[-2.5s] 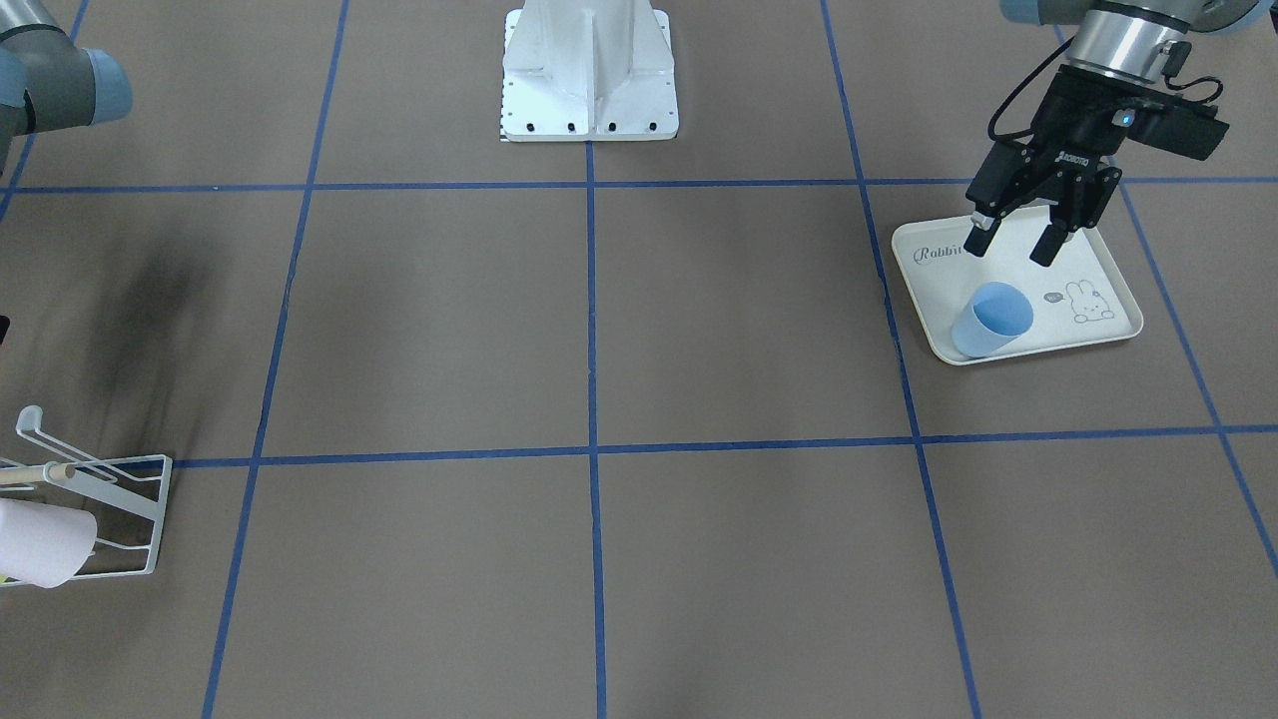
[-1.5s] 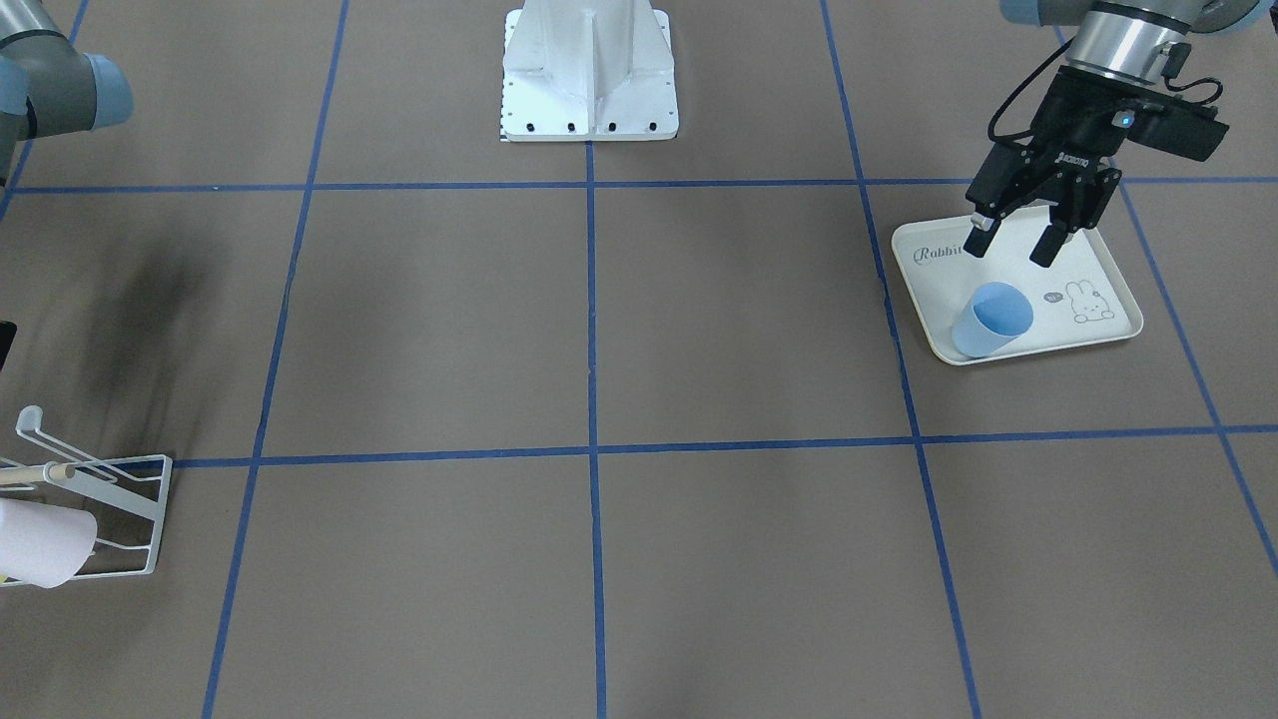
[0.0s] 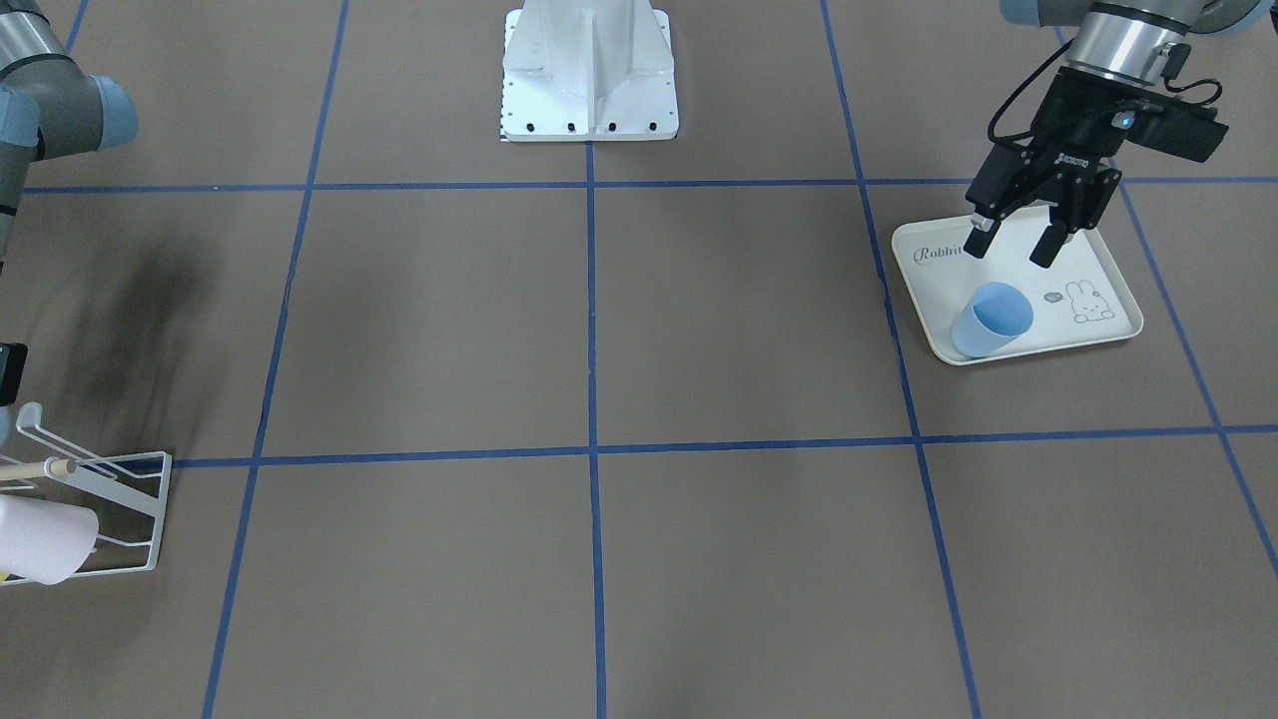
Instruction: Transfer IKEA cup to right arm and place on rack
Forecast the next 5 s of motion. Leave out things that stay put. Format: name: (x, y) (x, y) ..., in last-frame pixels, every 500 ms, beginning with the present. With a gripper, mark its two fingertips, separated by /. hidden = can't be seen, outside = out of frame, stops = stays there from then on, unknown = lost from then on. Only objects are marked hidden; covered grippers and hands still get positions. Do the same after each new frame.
robot's left gripper: (1035, 266)/(973, 256) (1035, 266)/(973, 257) (1046, 265)/(984, 256) (1103, 274)/(1038, 268) (1100, 270)/(1038, 273) (1092, 266)/(1031, 277) (1088, 295)/(1027, 309) (1086, 299)/(1026, 314) (1069, 297)/(1008, 311) (1056, 295)/(998, 308) (1040, 301)/(1003, 309)
robot's right gripper: outside outside outside outside (82, 352)/(16, 376) (251, 313)/(230, 346) (329, 289)/(316, 323) (351, 293)/(335, 326) stops

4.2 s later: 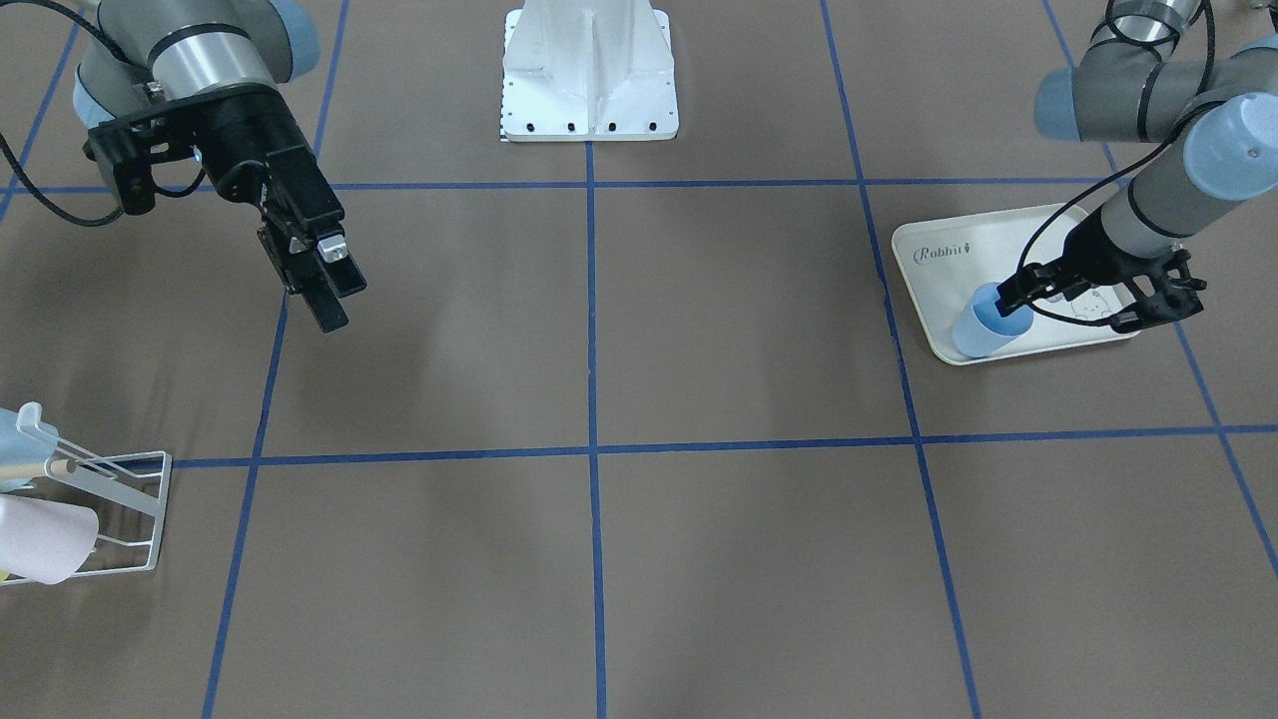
light blue cup: (990, 320) (990, 320) (990, 320) (992, 311) (996, 302) (1004, 304) (985, 312) (934, 326) (793, 314) (695, 287) (608, 262)
robot's left gripper: (1063, 296)/(1002, 309) (1044, 300)/(1003, 309) (1038, 302)/(1002, 310) (1025, 308)/(1009, 312) (1026, 292)/(1024, 293) (1048, 285)/(1047, 286) (998, 303)/(997, 304) (928, 316)/(927, 316) (787, 314)/(786, 314) (688, 287)/(686, 286) (630, 274)/(628, 273)
robot's right gripper: (356, 295)/(340, 327) (357, 299)/(340, 331) (354, 302)/(337, 333) (353, 303)/(335, 333) (358, 301)/(340, 331) (412, 301)/(387, 327) (442, 281)/(422, 312) (455, 270)/(437, 304) (465, 265)/(447, 298) (475, 262)/(456, 295) (506, 225)/(491, 263)

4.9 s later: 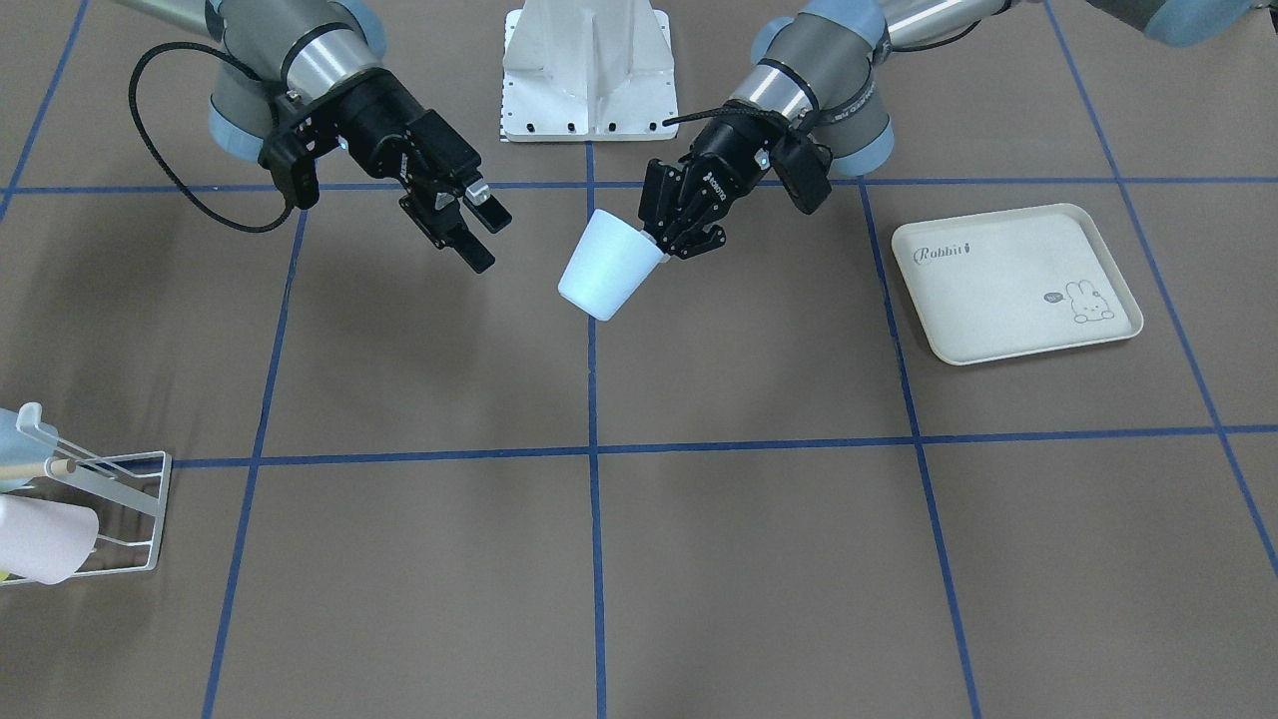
light blue cup: (609, 264) (602, 252) (595, 240) (588, 229) (572, 220) (561, 211) (551, 207) (542, 203) (536, 203) (531, 205) (524, 205)
robot's left gripper: (632, 274)/(631, 273) (626, 274)/(625, 272) (625, 261)/(624, 260) (604, 250)/(603, 248) (589, 241)/(588, 239) (579, 233)/(578, 231) (563, 224)/(563, 222) (558, 223)/(557, 221) (556, 225)/(555, 224) (550, 227)/(549, 225) (543, 224)/(543, 223)
robot's right gripper: (504, 229)/(488, 267) (512, 215)/(502, 253) (512, 220)/(503, 256) (516, 219)/(507, 254) (519, 220)/(510, 254) (522, 218)/(513, 252) stops

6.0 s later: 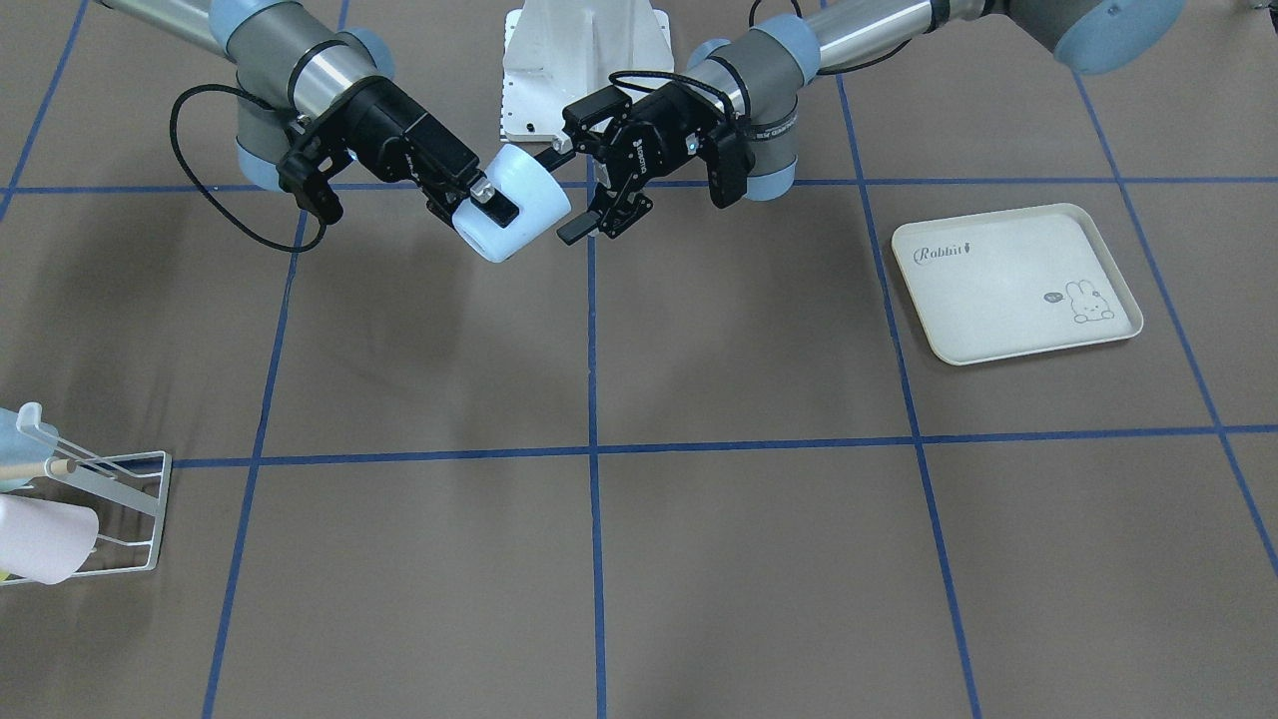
light blue cup: (511, 204) (429, 277) (348, 351) (265, 417) (177, 417) (89, 417) (17, 418) (13, 420) (8, 422) (12, 422) (23, 420)
robot's left gripper: (561, 237)/(537, 172) (583, 256)/(558, 191) (630, 303)/(595, 248) (647, 303)/(586, 257) (704, 286)/(624, 261) (839, 305)/(749, 295) (954, 319)/(864, 307) (969, 319)/(878, 305) stops
robot's right gripper: (504, 227)/(507, 256) (445, 293)/(445, 321) (388, 382)/(362, 406) (281, 439)/(229, 444) (139, 454)/(73, 441) (41, 451)/outside outside outside outside (1, 448)/outside (17, 450)/outside

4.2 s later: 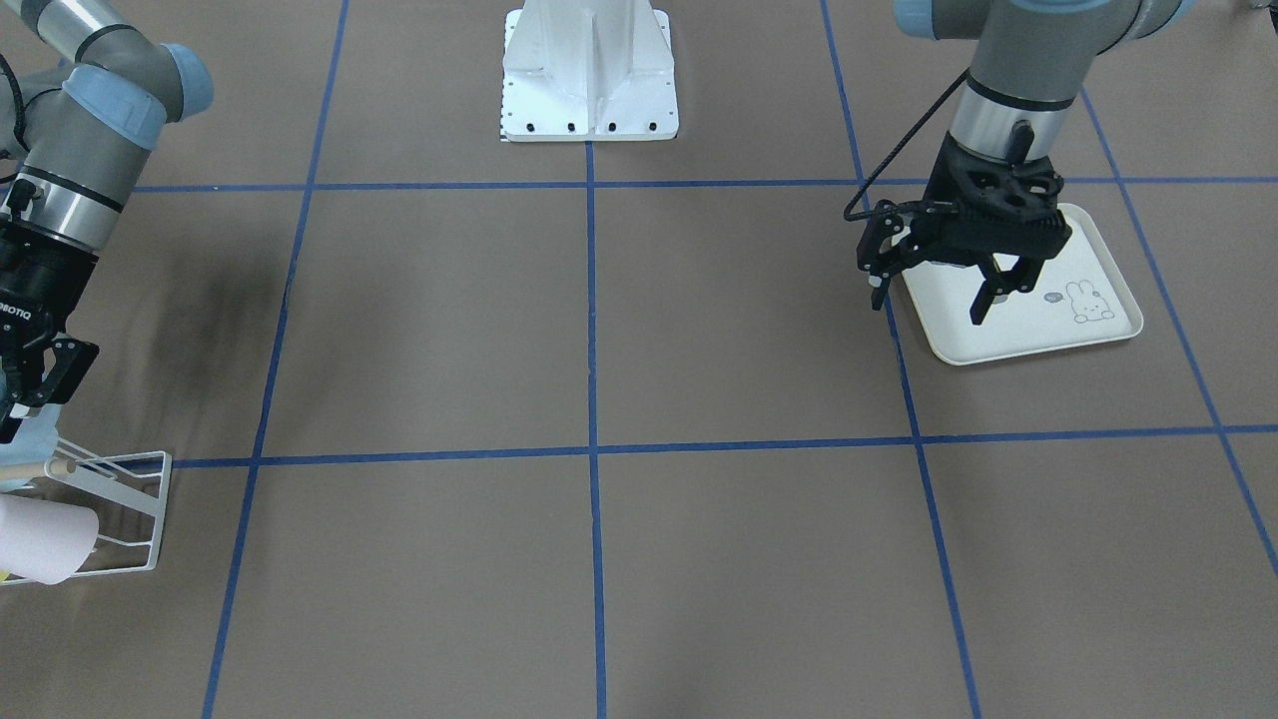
light blue cup: (6, 423) (17, 421) (28, 419) (40, 418) (56, 423) (72, 427) stops
robot's left gripper: (970, 319)/(879, 305) (970, 320)/(879, 306) (971, 319)/(880, 305) (971, 320)/(880, 307) (971, 320)/(880, 307) (988, 327)/(896, 314) (1087, 360)/(987, 341) outside/(1176, 336) outside outside outside
robot's right gripper: outside (5, 450)/outside (28, 449)/outside (43, 448)/outside (61, 445)/outside (69, 428)/outside outside outside outside outside outside

